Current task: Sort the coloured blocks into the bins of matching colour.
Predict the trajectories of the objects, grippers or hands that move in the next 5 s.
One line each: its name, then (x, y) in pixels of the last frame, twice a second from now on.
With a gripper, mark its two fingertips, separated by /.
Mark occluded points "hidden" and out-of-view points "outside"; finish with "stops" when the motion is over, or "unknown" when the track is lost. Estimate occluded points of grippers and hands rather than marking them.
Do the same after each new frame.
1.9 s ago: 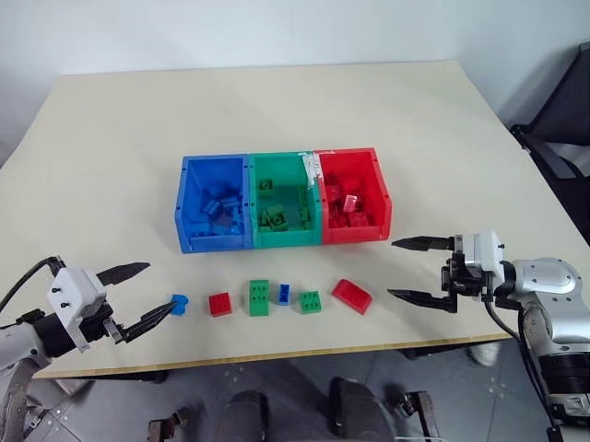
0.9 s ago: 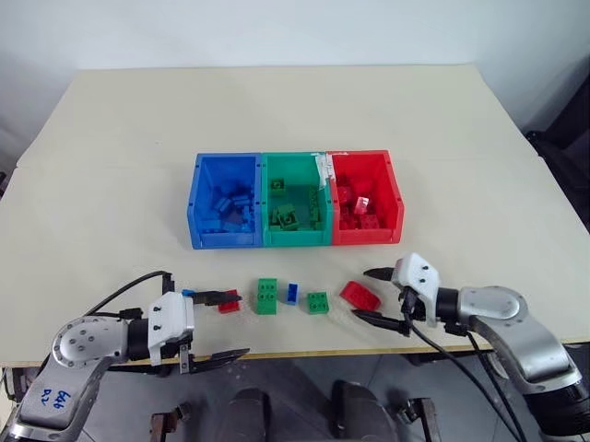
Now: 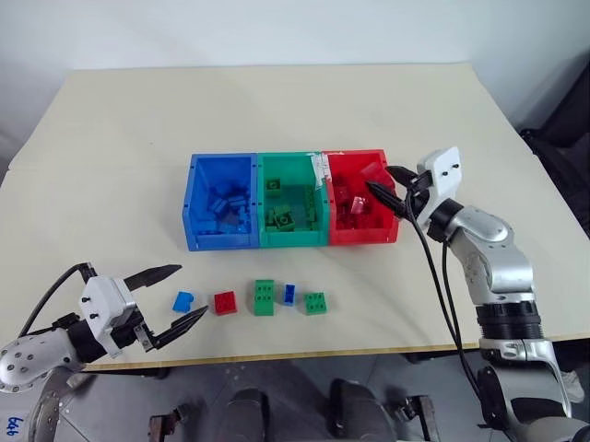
large red curved block: (376, 176) (358, 183) (341, 180) (344, 181) (341, 181) hidden (343, 180) (343, 180) (340, 180) (333, 180) (330, 180)
small green square block: (315, 303) (319, 304) (309, 302) (312, 291) (310, 248) (291, 203) (291, 202) (291, 202) (289, 202) hidden hidden
small dark blue block: (289, 294) (293, 296) (282, 295) (284, 295) (282, 295) (282, 296) (284, 296) (284, 296) (281, 292) (232, 241) (198, 210)
long green block: (264, 297) (268, 298) (257, 299) (259, 299) (257, 299) (257, 300) (259, 299) (259, 299) (257, 300) (251, 301) (249, 302)
small red square block: (225, 302) (229, 302) (218, 306) (220, 306) (218, 307) (218, 308) (219, 307) (219, 307) (218, 307) (212, 309) (210, 311)
light blue block: (183, 302) (188, 301) (177, 307) (178, 307) (175, 308) (174, 308) (177, 307) (177, 307) (175, 308) (169, 311) (166, 313)
left gripper: (183, 266)/(208, 306) (218, 267)/(234, 314) (224, 278)/(237, 326) (211, 286)/(227, 334) (191, 288)/(213, 333) (165, 287)/(195, 327) (212, 262)/(232, 307) (193, 277)/(215, 320) (179, 283)/(204, 326) (152, 289)/(185, 324) (132, 287)/(169, 319)
right gripper: (384, 168)/(365, 182) (405, 203)/(384, 242) (351, 276)/(360, 325) (329, 274)/(332, 309) (309, 238)/(302, 262) (289, 168)/(275, 198) (375, 237)/(369, 279) (315, 265)/(315, 308) (283, 277)/(283, 308) (235, 230)/(226, 255) (218, 184)/(202, 221)

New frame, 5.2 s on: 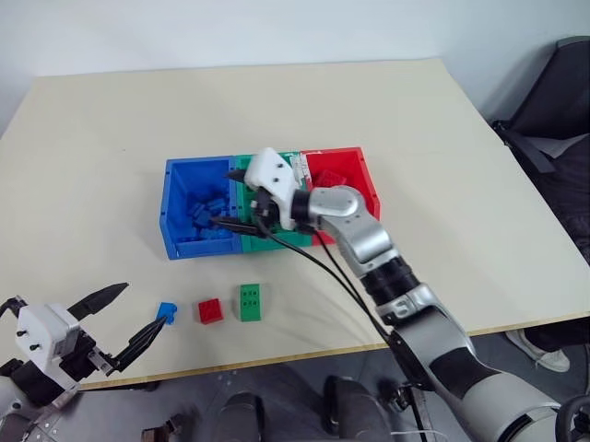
large red curved block: (330, 180) (336, 180) (341, 181) (350, 182) (350, 182) (351, 182) (346, 182) (341, 181) (349, 182) stops
small green square block: hidden (283, 202) (289, 202) (296, 201) (297, 201) (298, 200) (292, 201) (289, 201) (297, 201) stops
small dark blue block: (196, 210) (199, 210) (207, 208) (214, 205) hidden hidden hidden (206, 208) (214, 205) stops
long green block: (250, 302) (252, 301) (257, 300) (267, 290) (290, 252) (313, 215) (287, 186) (273, 197) (281, 196) stops
small red square block: (210, 311) (213, 310) (218, 306) (221, 302) (222, 302) (222, 301) (218, 304) (215, 306) (221, 300) (222, 296) (255, 258)
light blue block: (167, 313) (170, 311) (175, 307) (182, 303) (183, 302) (183, 301) (178, 305) (175, 308) (183, 303) hidden (185, 302)
left gripper: (129, 284)/(167, 317) (192, 270)/(206, 317) (261, 263)/(246, 309) (280, 263)/(258, 300) (291, 233)/(280, 264) (302, 203)/(302, 229) (261, 176)/(276, 206) (174, 216)/(202, 257) (133, 267)/(161, 302) (190, 278)/(204, 303) (257, 246)/(265, 266)
right gripper: (225, 174)/(208, 219) (339, 247)/(342, 297) (373, 274)/(379, 323) (375, 271)/(377, 320) (387, 253)/(380, 299) (399, 236)/(382, 277) (400, 199)/(377, 241) (352, 221)/(348, 271) (335, 244)/(341, 296) (356, 257)/(359, 307) (384, 257)/(376, 302)

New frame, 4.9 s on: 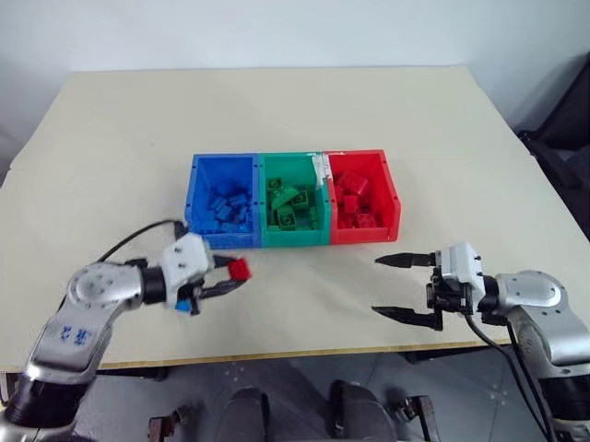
small red square block: (239, 270) (322, 211) (343, 195) (345, 200) stops
light blue block: (185, 302) hidden (177, 308) (181, 305) (182, 304) (180, 306) (175, 295) (214, 238) (233, 202) (227, 214) (224, 217)
left gripper: (239, 260)/(247, 280) (330, 189)/(339, 212) (307, 169)/(320, 208) (135, 257)/(170, 291) (114, 285)/(155, 317) (162, 295)/(198, 312) (171, 292)/(186, 297) (213, 233)/(224, 246) (226, 190)/(241, 208) (191, 190)/(221, 222) (123, 249)/(152, 283)
right gripper: (374, 261)/(371, 308) (425, 244)/(396, 278) (415, 229)/(385, 266) (349, 249)/(346, 298) (336, 263)/(343, 313) (338, 261)/(342, 308) (346, 261)/(345, 307) (386, 250)/(370, 290) (412, 242)/(385, 279) (410, 235)/(383, 271) (390, 231)/(373, 272)

